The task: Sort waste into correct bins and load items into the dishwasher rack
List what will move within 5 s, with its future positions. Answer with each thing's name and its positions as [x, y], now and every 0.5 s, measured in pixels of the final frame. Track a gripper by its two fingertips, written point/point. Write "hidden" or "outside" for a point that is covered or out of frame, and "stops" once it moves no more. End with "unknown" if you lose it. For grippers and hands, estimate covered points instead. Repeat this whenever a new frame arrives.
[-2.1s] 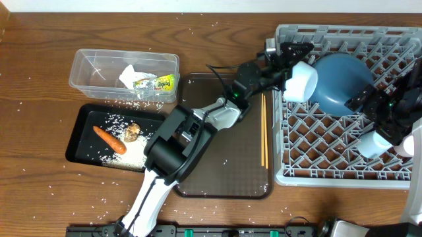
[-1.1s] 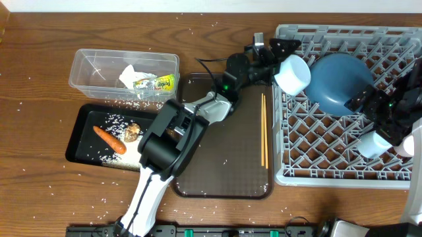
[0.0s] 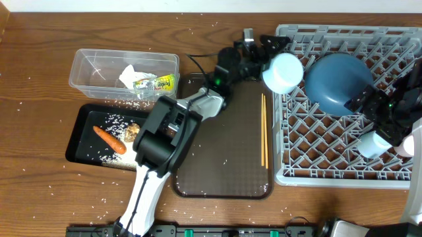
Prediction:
small pale blue bowl: [283, 73] [295, 73] [295, 72] [293, 73] [290, 79] stops
wooden chopstick: [262, 130] [262, 130] [262, 130] [262, 130] [262, 130] [262, 130] [262, 130] [262, 130] [262, 130] [260, 129] [250, 125]
left gripper: [289, 40]/[277, 65] [310, 55]/[291, 78] [305, 50]/[287, 73] [296, 45]/[280, 68] [288, 47]/[273, 68] [263, 36]/[250, 57] [218, 30]/[210, 52] [145, 64]/[159, 87] [127, 82]/[141, 107] stops
right gripper: [347, 105]/[367, 87] [347, 105]/[367, 87] [347, 105]/[367, 87] [347, 105]/[367, 87] [347, 106]/[367, 88] [340, 106]/[360, 88] [304, 110]/[323, 99] [251, 122]/[269, 122] [243, 126]/[262, 126] [248, 129]/[262, 130] [248, 127]/[253, 127]

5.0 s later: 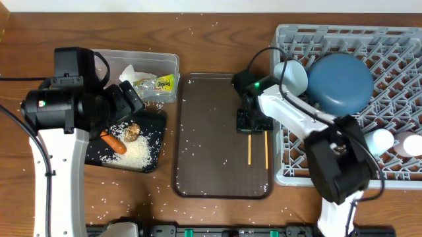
wooden chopstick: [250, 128] [276, 93] [360, 90] [389, 79] [397, 82] [392, 99] hidden [382, 119] stops
wooden chopstick: [266, 132] [266, 132] [266, 132] [266, 132] [266, 132] [266, 132] [266, 132] [266, 132] [266, 132] [266, 117] [267, 98]
right gripper: [247, 129]/[253, 129] [273, 102]/[279, 103] [353, 99]/[359, 101] [380, 92]/[386, 94] [389, 91]/[395, 92] [388, 96]/[395, 96] [353, 84]/[368, 86] [262, 115]/[278, 114] [253, 129]/[270, 129] [256, 119]/[270, 119] [262, 103]/[271, 103]

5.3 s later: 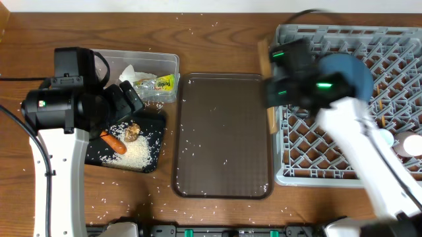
wooden chopstick: [268, 86] [380, 85] [395, 90] [391, 94] stops
left gripper: [127, 82]/[141, 107] [127, 82]/[141, 107] [127, 82]/[141, 107] [127, 82]/[141, 107] [127, 82]/[141, 107] [127, 82]/[141, 107] [127, 82]/[141, 107] [127, 82]/[141, 107] [127, 82]/[141, 107] [122, 86]/[137, 112] [117, 90]/[132, 117]
right gripper: [266, 93]/[272, 93] [377, 85]/[383, 87] [394, 85]/[404, 86] [381, 100]/[400, 100] [362, 124]/[395, 121] [344, 147]/[390, 143] [327, 160]/[372, 154] [311, 145]/[354, 141] [304, 136]/[347, 132] stops

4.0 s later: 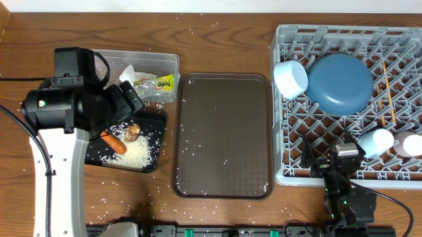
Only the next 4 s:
left gripper: [127, 82]/[141, 107] [122, 86]/[137, 112] [117, 90]/[132, 117] [102, 96]/[130, 110] [92, 112]/[136, 115] [104, 134]/[146, 132] [115, 135]/[154, 133] stops

